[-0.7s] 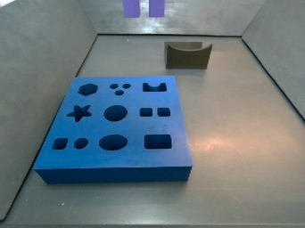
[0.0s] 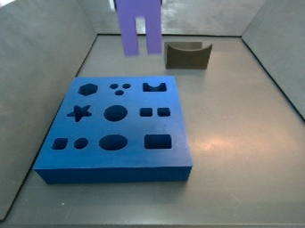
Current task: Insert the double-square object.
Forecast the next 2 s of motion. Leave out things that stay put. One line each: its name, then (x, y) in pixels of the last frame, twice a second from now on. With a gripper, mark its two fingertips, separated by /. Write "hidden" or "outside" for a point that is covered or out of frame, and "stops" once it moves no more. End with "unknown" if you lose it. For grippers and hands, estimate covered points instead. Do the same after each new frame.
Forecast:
purple double-square peg: (140, 18) (144, 49) (154, 74) (155, 87) (155, 99)
robot gripper: (115, 11)/(162, 6) (123, 49)/(167, 47) (135, 76)/(175, 74) (136, 88)/(174, 86) (138, 99)/(173, 98)

